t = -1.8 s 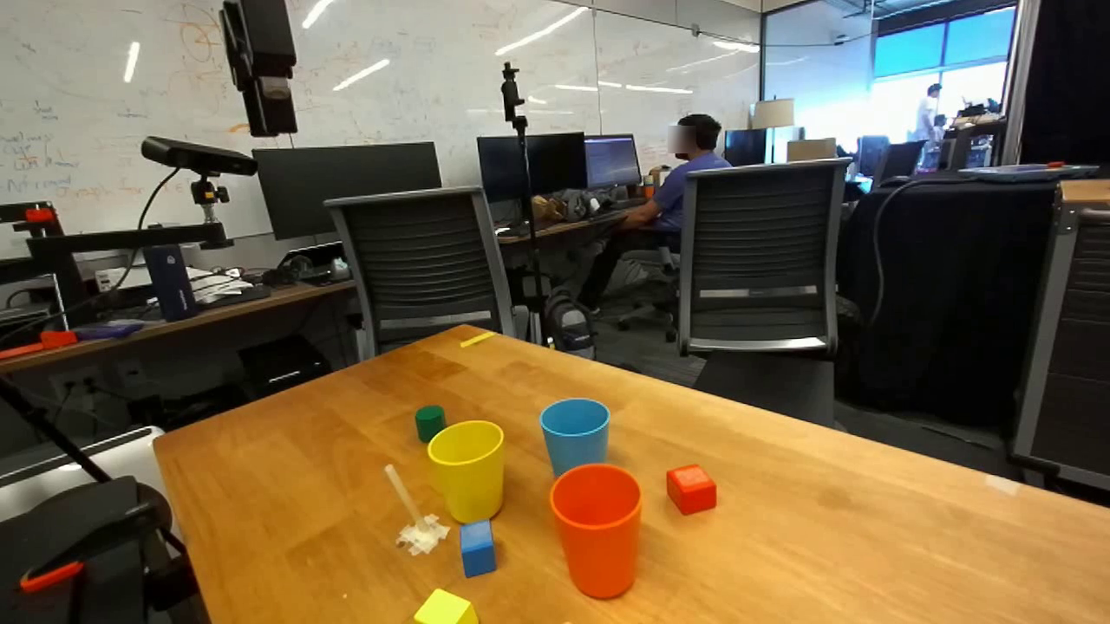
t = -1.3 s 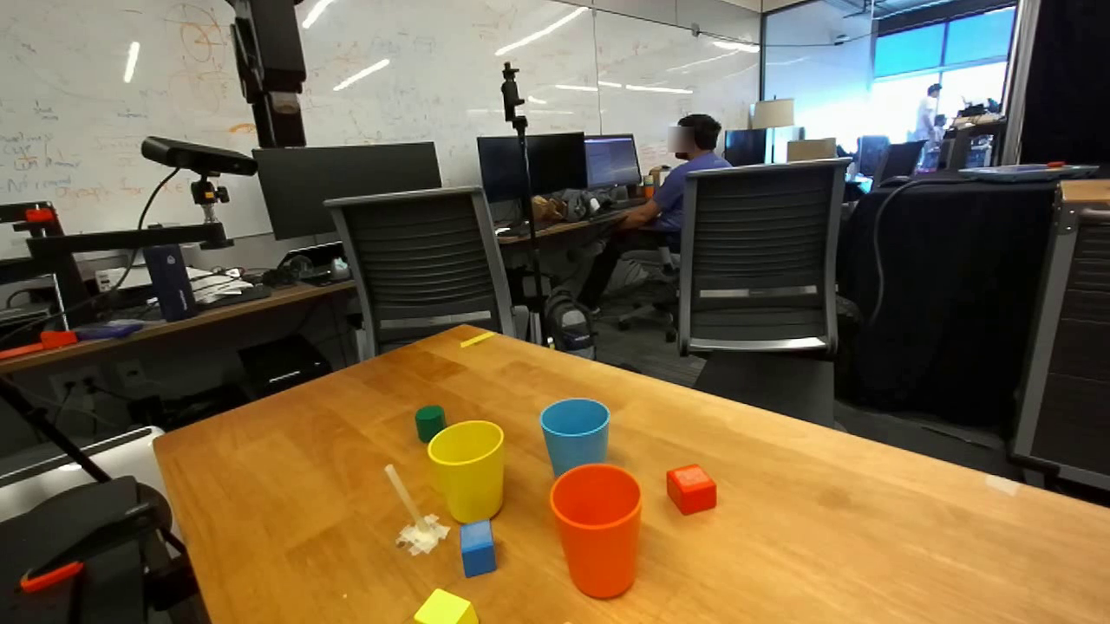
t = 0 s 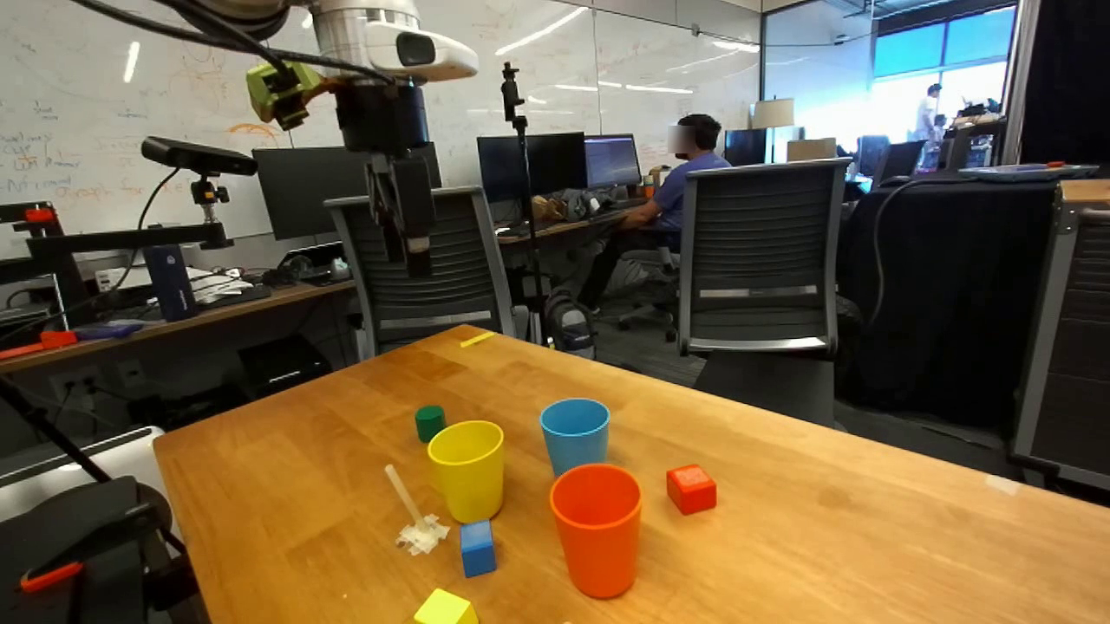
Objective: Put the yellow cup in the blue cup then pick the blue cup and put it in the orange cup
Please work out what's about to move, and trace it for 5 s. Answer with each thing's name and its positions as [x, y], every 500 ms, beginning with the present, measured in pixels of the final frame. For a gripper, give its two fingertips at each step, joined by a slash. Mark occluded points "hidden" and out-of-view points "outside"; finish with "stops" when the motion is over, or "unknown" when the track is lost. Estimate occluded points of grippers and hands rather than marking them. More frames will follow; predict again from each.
yellow cup: [468, 470] [468, 470] [468, 470] [468, 470] [468, 470] [468, 470] [468, 470] [471, 468] [474, 465] [473, 445] [476, 386]
gripper: [421, 275]/[399, 262] [445, 319]/[422, 301] [459, 365]/[434, 342] [464, 400]/[441, 373] [470, 424]/[448, 395] [470, 439]/[447, 411] [468, 447]/[450, 426] [466, 446]/[462, 440] [468, 443]/[466, 441] [467, 430]/[466, 429] [465, 363]/[464, 362]

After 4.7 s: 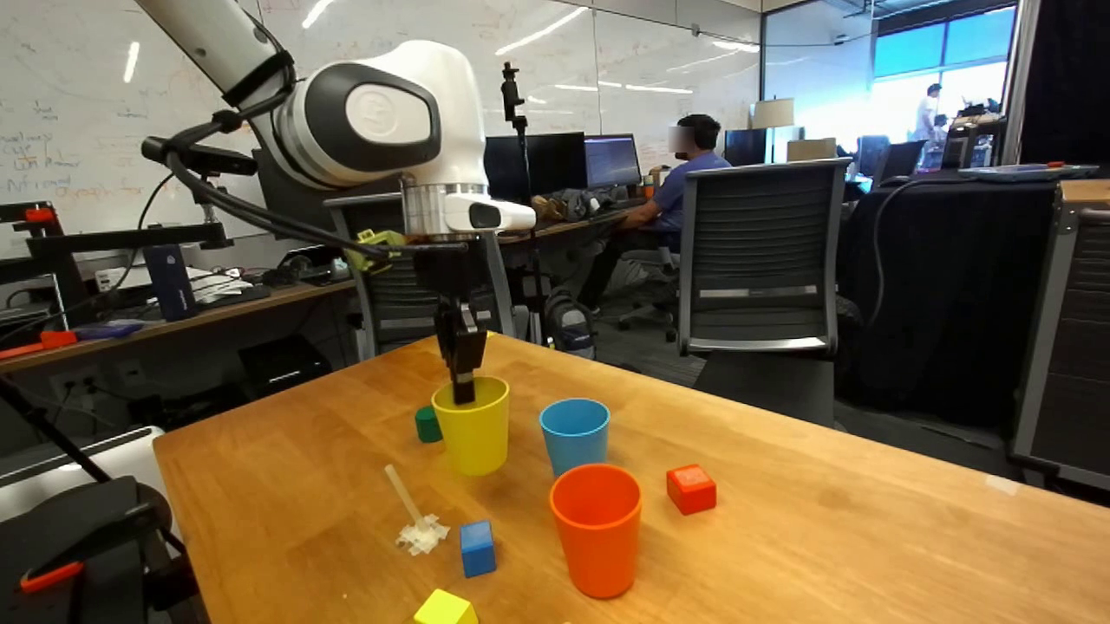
yellow cup: [472, 425] [480, 352] [508, 313] [534, 320] [560, 341] [569, 367] [565, 385] [571, 397] [574, 428] stops
gripper: [466, 403]/[465, 402] [472, 330]/[470, 329] [502, 289]/[502, 289] [531, 301]/[531, 300] [557, 321]/[556, 319] [565, 345]/[565, 343] [562, 363]/[562, 361] [567, 374]/[566, 373] [571, 397]/[569, 393] [575, 400]/[567, 380] [577, 395]/[566, 370]

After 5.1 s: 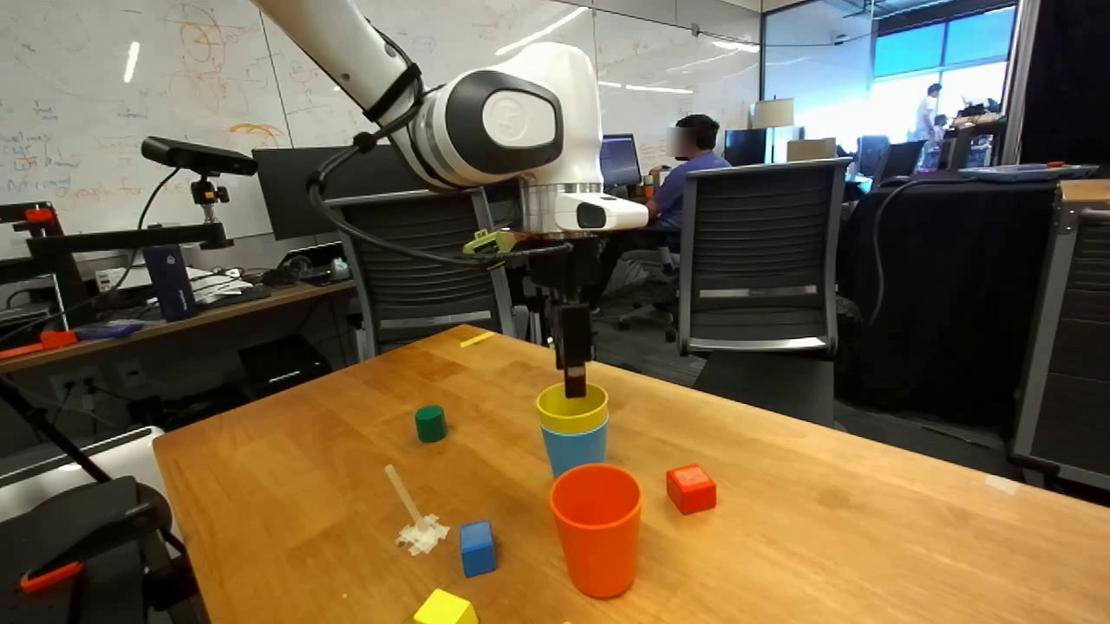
yellow cup: [574, 428] [574, 428] [574, 428] [574, 433] [573, 438] [575, 424] [577, 370] [570, 315] [581, 322] [579, 361] [576, 393]
blue cup: [576, 444] [576, 444] [576, 444] [577, 449] [576, 454] [579, 440] [582, 388] [575, 335] [586, 346] [581, 387] [578, 419]
gripper: [577, 396]/[566, 370] [573, 411]/[563, 385] [571, 426]/[562, 400] [569, 428]/[565, 417] [569, 427]/[568, 425] [571, 419]/[570, 417] [575, 357]/[574, 355] [567, 300]/[566, 298] [586, 299]/[586, 297] [581, 343]/[581, 341] [577, 375]/[577, 372]

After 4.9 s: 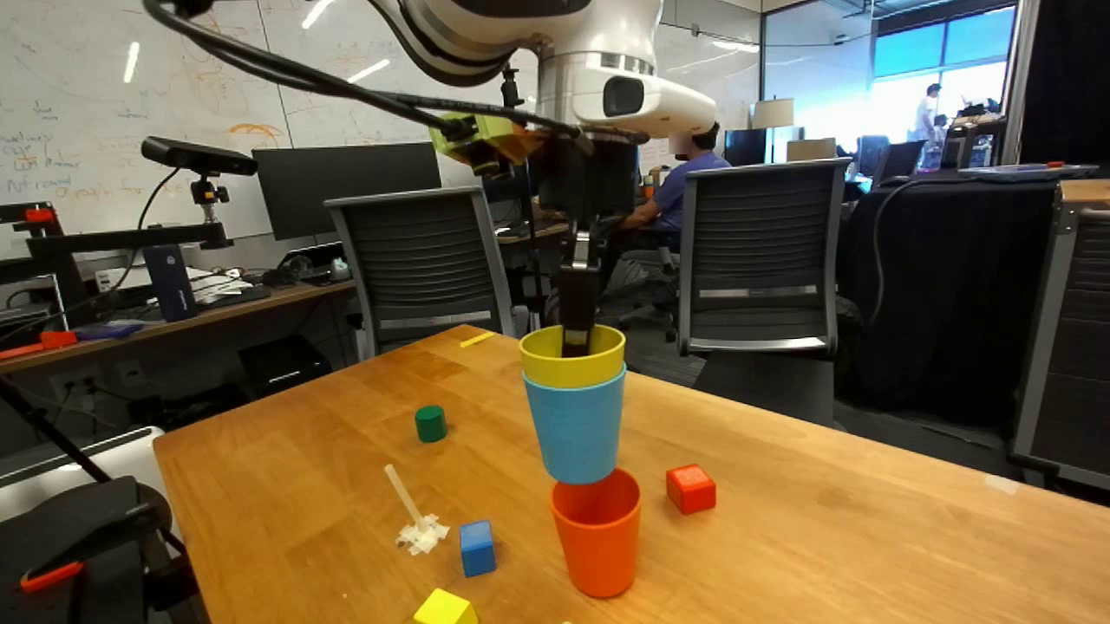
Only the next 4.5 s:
yellow cup: [574, 392] [592, 405] [588, 425] [591, 438] [590, 463] [591, 476] [593, 489] stops
blue cup: [576, 418] [594, 429] [590, 449] [591, 463] [591, 487] [593, 499] [595, 511] stops
gripper: [576, 371]/[577, 369] [591, 385]/[591, 382] [586, 404]/[586, 400] [588, 416]/[588, 412] [586, 439]/[585, 435] [592, 454]/[591, 450] [601, 467]/[596, 436] [608, 432]/[594, 390] [548, 342]/[520, 314] [479, 327]/[445, 305]

